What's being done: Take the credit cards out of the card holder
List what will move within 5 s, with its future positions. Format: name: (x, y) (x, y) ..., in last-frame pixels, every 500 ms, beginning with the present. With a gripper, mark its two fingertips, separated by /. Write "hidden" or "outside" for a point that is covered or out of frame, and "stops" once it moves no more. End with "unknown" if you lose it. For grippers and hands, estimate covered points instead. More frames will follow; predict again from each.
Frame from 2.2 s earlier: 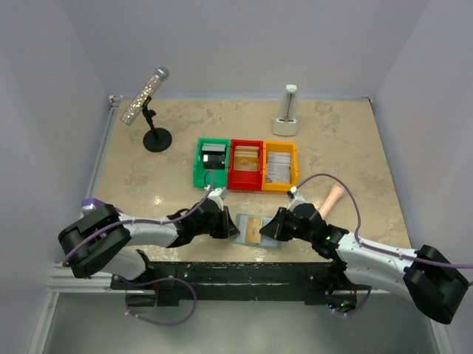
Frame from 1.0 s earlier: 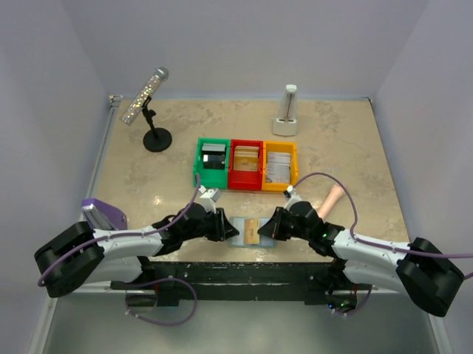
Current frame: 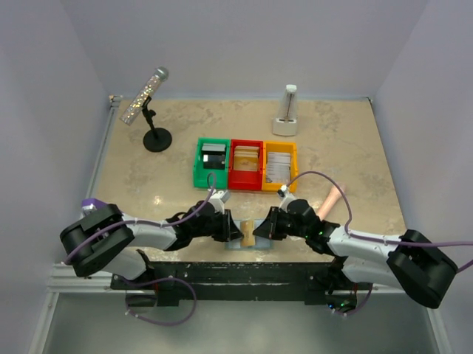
gold credit card: (248, 233) (248, 233) (249, 233) (249, 233) (251, 233) (258, 227) (266, 218) (266, 226) (262, 239) stops
robot's left gripper: (241, 234)/(243, 235) (243, 234)/(244, 235) (242, 235)/(243, 235) (242, 235)/(243, 236) (242, 236)/(242, 236) (241, 234)/(243, 235) (249, 209)/(254, 211) (228, 199)/(238, 204) (250, 219)/(252, 229) (255, 231)/(255, 234) (255, 234)/(255, 234)
robot's right gripper: (253, 233)/(254, 233) (249, 232)/(252, 232) (245, 231)/(248, 232) (247, 234)/(247, 234) (251, 234)/(251, 234) (258, 231)/(258, 231) (269, 215)/(269, 215) (267, 226)/(267, 226) (263, 239)/(263, 239) stops

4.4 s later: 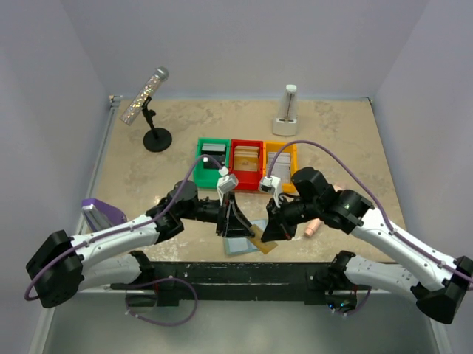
gold credit card: (262, 240) (261, 240) (259, 240) (257, 239) (256, 238) (256, 238) (256, 239) (259, 235) (258, 194) (249, 162) (246, 155)
robot's left gripper: (255, 230)/(255, 234) (255, 235)/(255, 235) (252, 236)/(252, 236) (249, 233)/(249, 233) (249, 232)/(249, 232) (249, 232)/(249, 232) (249, 233)/(249, 233) (248, 227)/(247, 235) (215, 209)/(220, 212) (209, 214)/(215, 216) (206, 218)/(212, 220)
robot's right gripper: (262, 238)/(262, 238) (262, 240)/(263, 237) (260, 229)/(261, 226) (255, 230)/(256, 227) (255, 230)/(256, 228) (256, 231)/(257, 230) (257, 232)/(257, 231) (259, 231)/(259, 231) (262, 187)/(262, 187) (244, 154)/(244, 154) (242, 158)/(242, 158)

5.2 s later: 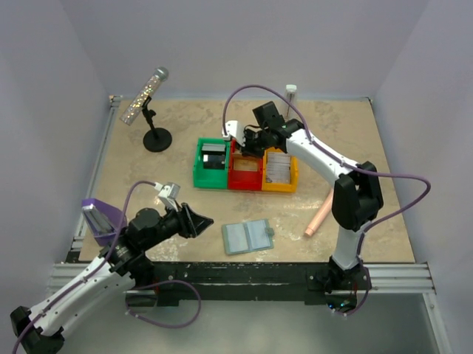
gold credit card: (246, 155) (246, 155) (246, 158) (245, 164) (245, 164) (245, 162) (245, 163) (245, 164) (245, 163) (245, 170) (245, 177)
robot's left gripper: (205, 218)/(212, 220) (205, 218)/(213, 220) (206, 218)/(214, 220) (207, 218)/(215, 220) (209, 218)/(217, 220) (210, 218)/(218, 220) (213, 218)/(220, 220) stops

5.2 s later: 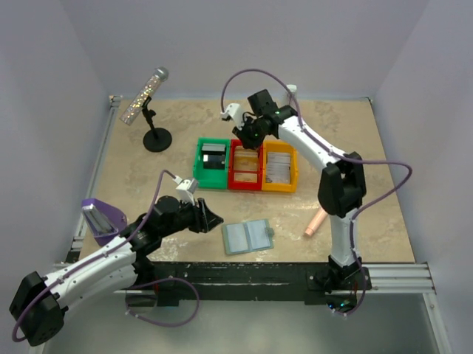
robot's left gripper: (214, 217)/(222, 219) (212, 216)/(225, 216) (215, 221)/(227, 223) (224, 232)/(235, 234) (226, 231)/(236, 234) (226, 231)/(237, 233) (226, 229)/(236, 232) (230, 230)/(240, 233) (230, 231)/(240, 234) (226, 229)/(237, 232) (225, 233)/(236, 236)
robot's right gripper: (245, 147)/(246, 144) (249, 163)/(253, 158) (253, 208)/(260, 205) (265, 227)/(275, 225) (262, 231)/(276, 225) (268, 231)/(274, 229) (269, 224)/(269, 224) (270, 228)/(270, 228) (270, 234)/(270, 234) stops

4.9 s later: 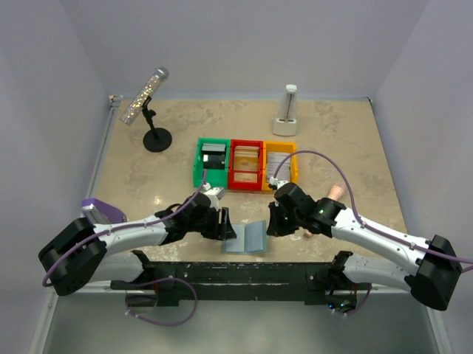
robot's left gripper: (225, 233)/(235, 235) (228, 235)/(238, 238) (234, 236)/(243, 239) (243, 232)/(252, 236) (252, 233)/(260, 237) (247, 227)/(255, 231) (229, 236)/(234, 237) (227, 237)/(229, 238) stops
robot's right gripper: (269, 232)/(269, 232) (268, 234)/(268, 234) (267, 234)/(267, 234) (267, 234)/(267, 234) (269, 235)/(273, 234) (261, 232)/(261, 232) (243, 238)/(245, 237) (238, 240)/(247, 239) (240, 239)/(246, 239) (241, 237)/(245, 237) (243, 237)/(246, 237)

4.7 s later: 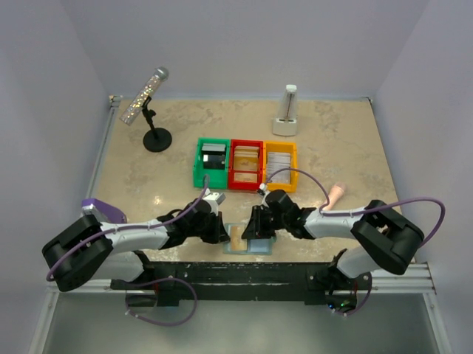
robot's left gripper: (229, 238)/(229, 238) (230, 238)/(230, 238) (230, 237)/(230, 237) (232, 237)/(232, 237) (232, 237)/(232, 237) (231, 237)/(232, 237) (232, 233)/(233, 234) (238, 238)/(238, 238) stops
robot's right gripper: (242, 237)/(245, 237) (244, 238)/(247, 238) (246, 237)/(248, 237) (248, 236)/(248, 236) (250, 236)/(250, 236) (252, 236)/(252, 236) (253, 237)/(253, 237) (252, 237)/(252, 237) (251, 237)/(253, 238) (249, 237)/(252, 237) (247, 234)/(250, 235)

